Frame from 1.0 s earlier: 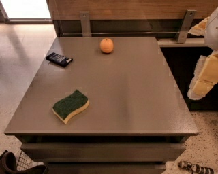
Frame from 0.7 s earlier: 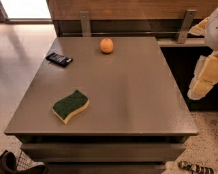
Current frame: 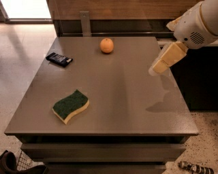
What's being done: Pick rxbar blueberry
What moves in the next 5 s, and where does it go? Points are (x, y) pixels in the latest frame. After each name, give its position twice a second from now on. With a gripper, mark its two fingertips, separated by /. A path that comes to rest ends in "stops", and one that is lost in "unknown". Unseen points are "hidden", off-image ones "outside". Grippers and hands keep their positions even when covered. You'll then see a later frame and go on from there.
robot gripper: (152, 72)/(167, 26) (126, 65)/(147, 27) (107, 64)/(131, 27) (104, 64)/(128, 28) (97, 65)/(118, 32) (87, 67)/(105, 37) (76, 68)/(92, 42) (70, 66)/(87, 42) (64, 65)/(83, 41) (57, 68)/(76, 45) (52, 69)/(69, 49)

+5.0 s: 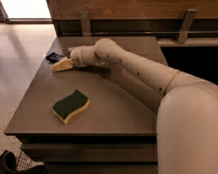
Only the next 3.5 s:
dark blue RXBAR snack bar: (59, 60) (59, 60) (58, 60) (57, 60) (58, 58) (59, 57) (59, 50) (58, 44)
robot gripper: (52, 69)/(69, 49) (51, 66)/(65, 51) (52, 63)/(61, 53) (53, 61)/(60, 53) (53, 60)/(60, 52) (54, 58)/(61, 50) (55, 52)/(61, 43) (55, 46)/(60, 37)

